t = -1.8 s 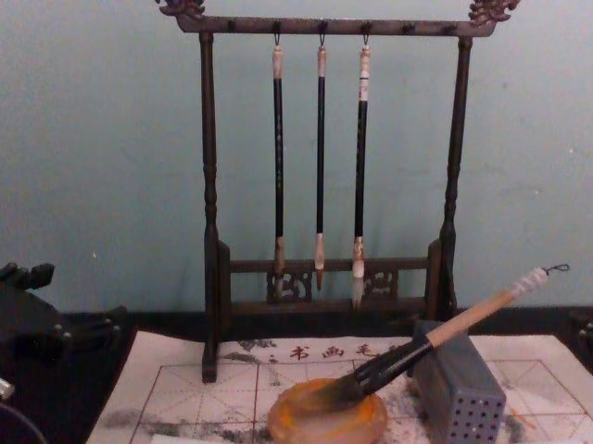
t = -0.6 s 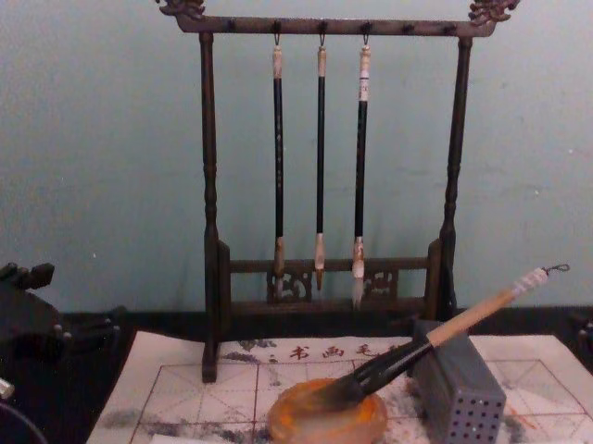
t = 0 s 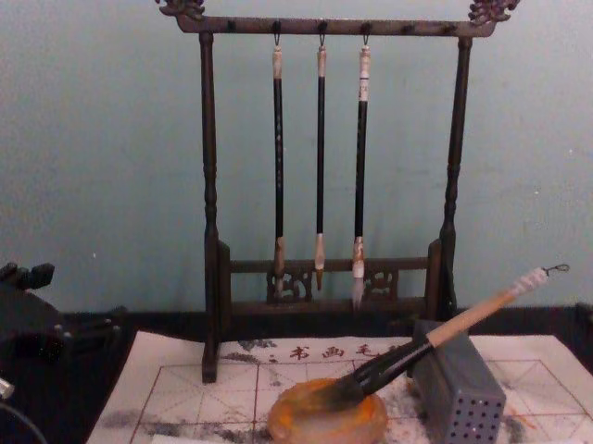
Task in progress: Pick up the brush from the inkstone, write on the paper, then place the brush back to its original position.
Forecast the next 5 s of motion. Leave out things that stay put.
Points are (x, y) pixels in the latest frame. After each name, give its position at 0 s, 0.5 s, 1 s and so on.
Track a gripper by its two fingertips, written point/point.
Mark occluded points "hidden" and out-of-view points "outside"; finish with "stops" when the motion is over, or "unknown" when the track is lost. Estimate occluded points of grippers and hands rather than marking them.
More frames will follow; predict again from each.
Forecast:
robot's right gripper: (582, 309)/outside (539, 293)/outside (518, 271)/(556, 312) (501, 270)/(530, 317) (485, 273)/(511, 322) (487, 269)/(511, 318) (491, 265)/(513, 317) (491, 266)/(513, 317) (491, 267)/(513, 317) (494, 277)/(507, 306) (501, 289)/(505, 299)

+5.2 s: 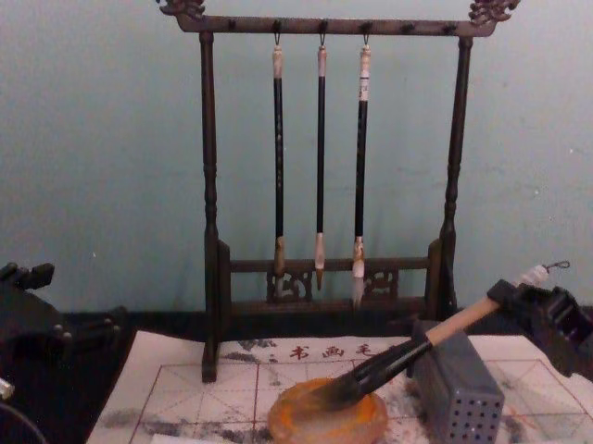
large calligraphy brush with wooden handle: (419, 344) (404, 339) (389, 333) (371, 339) (363, 352) (362, 367) (354, 386) (346, 405) (341, 418) (347, 418) (366, 408)
robot's right gripper: (501, 289)/(505, 299) (501, 287)/(505, 296) (480, 266)/(483, 275) (455, 256)/(458, 264) (446, 253)/(451, 259) (442, 268)/(447, 272) (439, 274)/(443, 277) (421, 288)/(425, 291) (409, 300)/(413, 302) (416, 302)/(421, 304) (436, 297)/(441, 300)

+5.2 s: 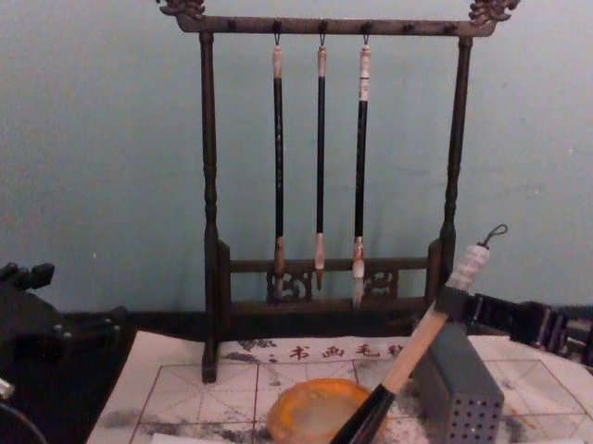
large calligraphy brush with wooden handle: (374, 403) (395, 388) (401, 353) (401, 343) (406, 332) (411, 325) (410, 336) (415, 340) (424, 344) stops
robot's right gripper: (445, 294)/(450, 296) (465, 281)/(470, 284) (479, 251)/(483, 256) (478, 253)/(482, 259) (484, 251)/(489, 258) (487, 257)/(492, 265) (487, 268)/(492, 276) (491, 273)/(497, 281) (504, 284)/(510, 292) (506, 289)/(511, 298) (506, 289)/(511, 297)

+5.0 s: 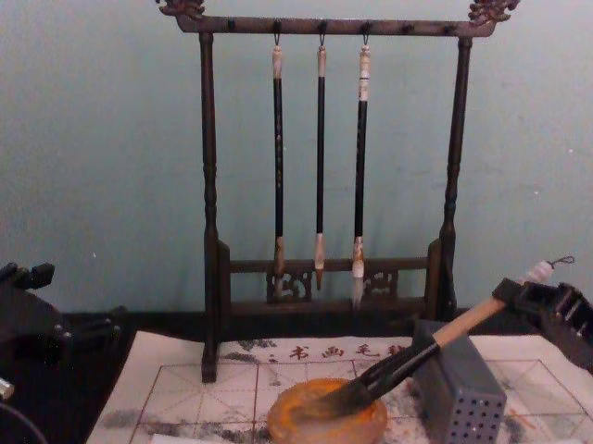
robot's right gripper: (506, 289)/(511, 297) (497, 279)/(513, 304) (492, 269)/(520, 313) (492, 268)/(520, 312) (507, 297)/(545, 330) (533, 318)/(587, 334) (505, 325)/(569, 328) stops

